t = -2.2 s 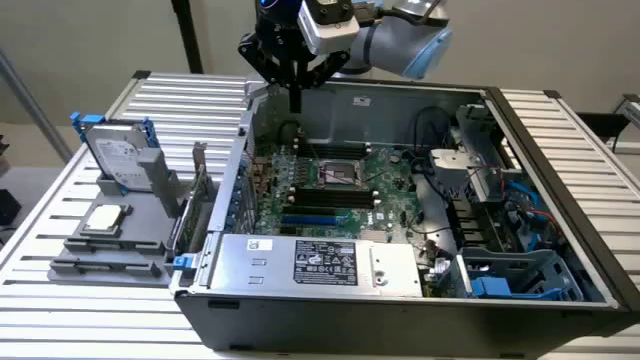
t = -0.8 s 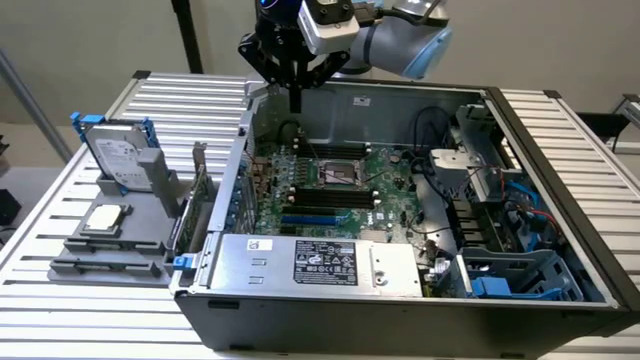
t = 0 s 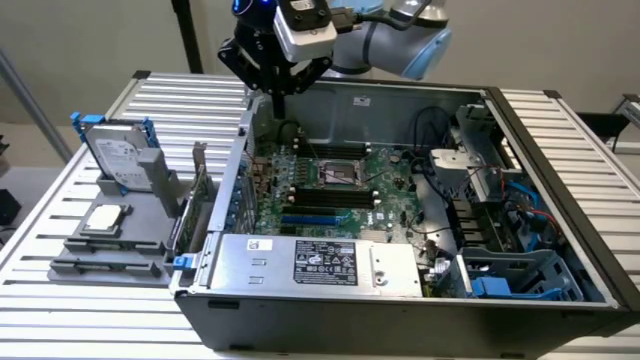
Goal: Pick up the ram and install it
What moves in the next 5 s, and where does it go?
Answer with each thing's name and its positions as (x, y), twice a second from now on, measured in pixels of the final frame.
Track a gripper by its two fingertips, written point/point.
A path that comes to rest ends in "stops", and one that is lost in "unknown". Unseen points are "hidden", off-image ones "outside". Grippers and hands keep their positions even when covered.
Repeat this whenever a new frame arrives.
gripper: (280, 114)/(280, 114) (266, 118)/(265, 118) (248, 122)/(248, 122) (230, 127)/(230, 127) (212, 131)/(211, 131) (195, 136)/(194, 136) (177, 141)/(177, 141) (159, 145)/(159, 145) (144, 150)/(144, 150) (135, 156)/(134, 156) (127, 163)/(126, 163)

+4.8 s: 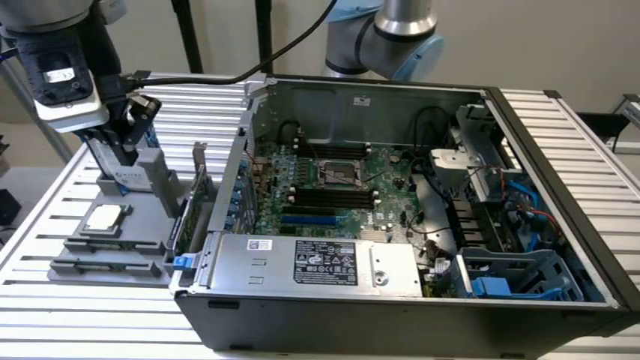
gripper: (130, 160)/(129, 160) (122, 168)/(121, 168) (112, 174)/(111, 174) (101, 180)/(100, 180) (89, 186)/(89, 186) (78, 191)/(77, 191) (68, 196)/(67, 196) stops

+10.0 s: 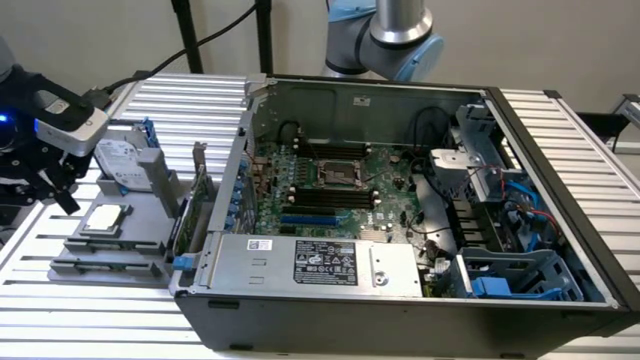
gripper: (70, 208)/(69, 209) (70, 210)/(70, 210) (71, 211)/(70, 212) (71, 213)/(71, 213) (72, 214)/(72, 215) (73, 216)/(73, 216) (74, 217)/(73, 218) (74, 218)/(74, 219) (73, 222)/(73, 222) (72, 226)/(71, 226) (76, 220)/(68, 234)

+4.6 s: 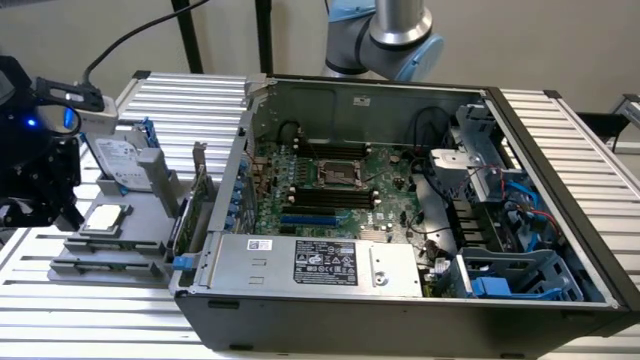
gripper: (72, 225)/(71, 228) (77, 220)/(68, 235) (81, 222)/(70, 240) (84, 227)/(74, 244) (87, 230)/(78, 248) (90, 234)/(81, 252) (93, 238)/(85, 256) (96, 242)/(88, 259) (99, 246)/(91, 263) (102, 250)/(94, 267) (105, 253)/(97, 270)

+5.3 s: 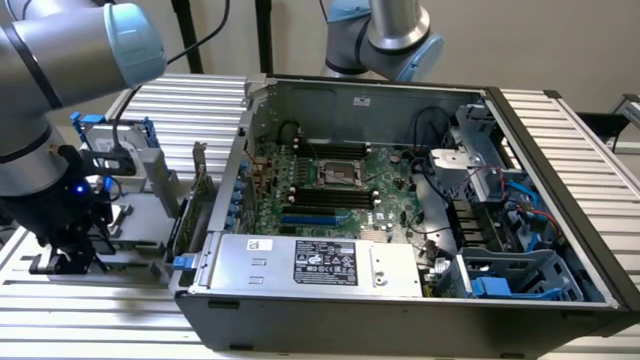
green RAM stick: (104, 266) (104, 266) (104, 266) (104, 266) (104, 266) (104, 266) (104, 266) (103, 265) (101, 263) (98, 260) (90, 253)
gripper: (106, 255)/(98, 272) (109, 257)/(101, 274) (111, 256)/(103, 273) (112, 257)/(104, 274) (113, 259)/(106, 275) (113, 262)/(108, 273) (112, 265)/(110, 269) (111, 266)/(110, 268) (109, 264)/(108, 266) (106, 260)/(105, 262) (100, 252)/(98, 255)

